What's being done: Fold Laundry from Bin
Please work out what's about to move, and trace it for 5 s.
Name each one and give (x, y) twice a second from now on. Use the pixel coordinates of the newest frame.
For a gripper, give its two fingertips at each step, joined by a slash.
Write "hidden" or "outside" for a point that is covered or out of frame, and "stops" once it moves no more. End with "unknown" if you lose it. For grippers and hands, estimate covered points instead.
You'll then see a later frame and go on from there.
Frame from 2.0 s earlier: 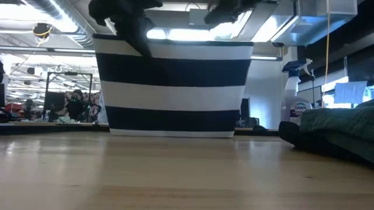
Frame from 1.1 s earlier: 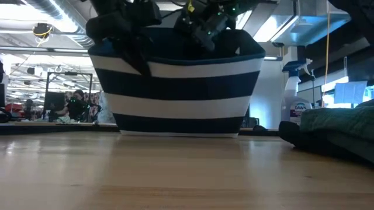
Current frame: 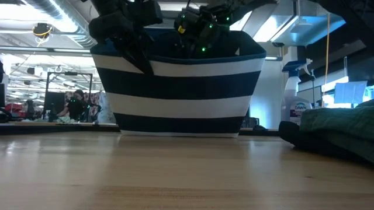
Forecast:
navy and white striped bin: (178, 83) (174, 87) (171, 92) (160, 91) (150, 91) stops
grey t-shirt: hidden hidden (207, 32) (209, 26) (211, 26) (214, 55) (208, 63) (196, 66) (176, 73) (172, 81) (162, 107)
robot's left gripper: (152, 76)/(151, 76) (154, 76)/(154, 77) (157, 64)/(157, 64) (149, 64)/(149, 64) (140, 68)/(140, 68) (139, 64)/(140, 67) (142, 52)/(145, 59) outside outside (135, 19)/(131, 12) (132, 18)/(128, 12)
robot's right gripper: (177, 91)/(177, 91) (195, 22)/(195, 22) outside outside outside outside outside outside (175, 13)/(175, 13) (178, 25)/(178, 26) (164, 54)/(170, 62)

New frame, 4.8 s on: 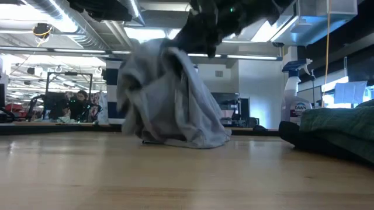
grey t-shirt: (169, 100) (150, 117) (150, 117) (138, 121) (106, 120) (100, 120) (102, 120) (102, 120) (103, 120) (120, 106) (121, 93)
robot's left gripper: (132, 18)/(128, 12) (133, 28)/(130, 24) (137, 75)/(132, 76) (104, 107)/(91, 99) (94, 82)/(88, 79) (115, 71)/(114, 71) (120, 93)/(113, 89) (118, 108)/(109, 100) (130, 99)/(129, 99) (134, 23)/(134, 23) outside
robot's right gripper: (167, 48)/(169, 52) (167, 60)/(176, 71) (178, 91)/(186, 97) (159, 88)/(161, 93) (171, 97)/(171, 101) (178, 106)/(178, 111) (194, 102)/(191, 109) (193, 102)/(191, 109) (188, 105)/(187, 111) (198, 70)/(200, 72) (201, 62)/(204, 64)

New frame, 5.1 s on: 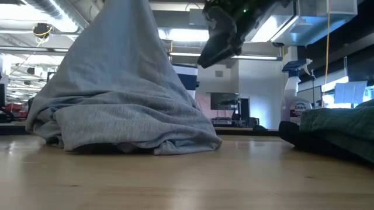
grey t-shirt: (120, 90) (120, 90) (119, 90) (123, 88) (145, 75) (170, 55) (158, 55) (154, 59) (155, 69) (153, 79) (166, 103)
robot's right gripper: (199, 64)/(203, 67) (180, 86)/(183, 87) (175, 114)/(178, 112) (186, 90)/(186, 90) outside outside outside outside outside (236, 23)/(236, 23) (285, 8)/(285, 8)

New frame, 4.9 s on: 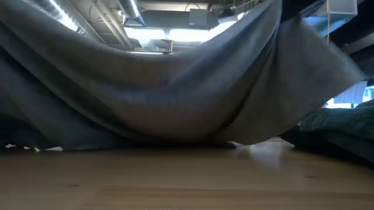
grey t-shirt: (169, 90) (152, 153) (152, 153) (150, 153) (142, 157) (140, 157) (140, 157) (140, 157) (140, 157) (151, 153) (152, 152)
robot's left gripper: outside outside (35, 79)/(20, 78) outside outside (51, 79)/(47, 79) (72, 124)/(69, 125) (77, 130)/(77, 131) (74, 133)/(74, 133) (71, 130)/(73, 131) (77, 122)/(79, 123)
robot's right gripper: (277, 22)/(277, 22) outside (237, 51)/(232, 62) (222, 111)/(222, 113) (229, 116)/(228, 116) (216, 115)/(219, 114) (238, 127)/(241, 125) (241, 129)/(244, 128) (246, 148)/(246, 148) (273, 131)/(273, 131) (272, 127)/(272, 126)

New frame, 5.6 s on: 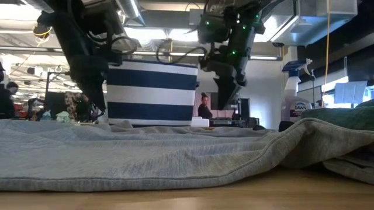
robot's left gripper: (102, 110)/(103, 110) (101, 122)/(103, 123) (102, 129)/(106, 129) (88, 126)/(88, 126) outside outside outside (31, 57)/(25, 54) (80, 73)/(76, 72) (108, 81)/(105, 82) (125, 95)/(125, 95)
robot's right gripper: (221, 110)/(221, 110) (205, 102)/(205, 102) (203, 101)/(203, 101) (208, 103)/(208, 103) (210, 104)/(210, 104) (210, 104)/(210, 104) (213, 106)/(214, 106) (241, 99)/(241, 99) (329, 74)/(328, 74) (306, 76)/(306, 76) (239, 89)/(239, 89)

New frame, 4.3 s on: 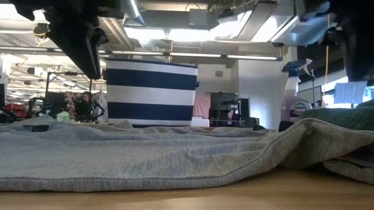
robot's left gripper: (96, 79)/(93, 78) (121, 90)/(121, 91) (126, 105)/(126, 105) (114, 121)/(114, 121) (103, 133)/(103, 133) (104, 126)/(104, 126) (120, 100)/(120, 100) (119, 58)/(119, 58) (28, 47)/(28, 47) outside (39, 115)/(39, 115)
robot's right gripper: (358, 81)/(357, 81) (260, 87)/(260, 86) (238, 98)/(239, 98) (244, 131)/(245, 132) (239, 138)/(239, 138) (249, 136)/(249, 136) (245, 120)/(246, 120) (237, 84)/(237, 84) (243, 56)/(243, 56) (231, 89)/(230, 89) (209, 104)/(209, 104)

